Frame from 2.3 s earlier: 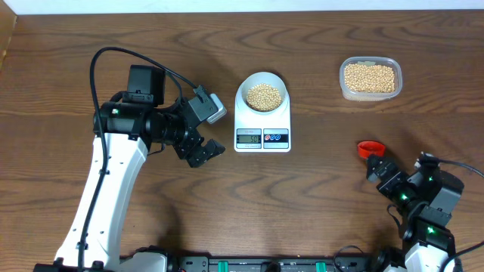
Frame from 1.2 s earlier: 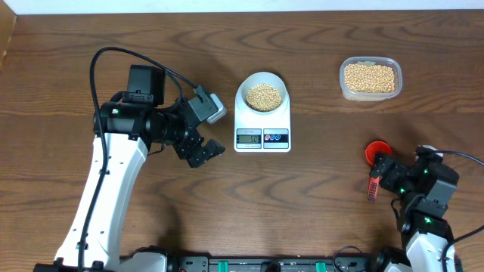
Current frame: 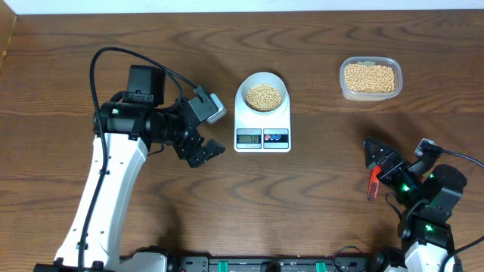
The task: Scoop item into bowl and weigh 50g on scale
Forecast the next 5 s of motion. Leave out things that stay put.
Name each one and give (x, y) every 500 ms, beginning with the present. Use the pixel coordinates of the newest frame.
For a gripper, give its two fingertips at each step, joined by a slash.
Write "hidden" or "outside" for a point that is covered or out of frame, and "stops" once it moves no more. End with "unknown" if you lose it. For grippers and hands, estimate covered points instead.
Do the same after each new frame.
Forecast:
robot's right gripper: (367, 140)/(385, 155) (369, 133)/(395, 140) (359, 137)/(392, 134) (348, 152)/(383, 148) (346, 155)/(383, 150) (346, 155)/(384, 149) (345, 156)/(386, 148) (346, 157)/(387, 147) (348, 156)/(391, 147) (354, 154)/(397, 148) (358, 152)/(402, 149)

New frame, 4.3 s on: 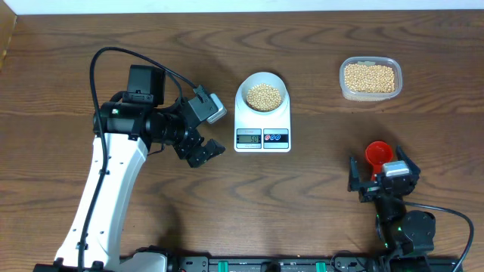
robot's left gripper: (204, 118)/(222, 149) (204, 118)/(222, 149) (204, 118)/(222, 149) (204, 118)/(222, 149) (204, 118)/(222, 149) (204, 118)/(222, 149) (205, 118)/(224, 149) (205, 120)/(227, 146) (196, 127)/(225, 149) (180, 146)/(216, 168) (177, 163)/(214, 186)

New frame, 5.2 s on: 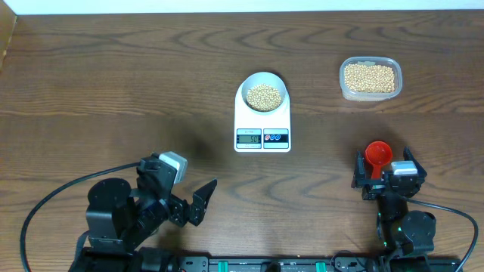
robot's left gripper: (179, 159)/(215, 181) (175, 165)/(212, 182) (166, 182)/(205, 200) (161, 175)/(201, 190) (149, 164)/(189, 172) (133, 154)/(173, 153) stops

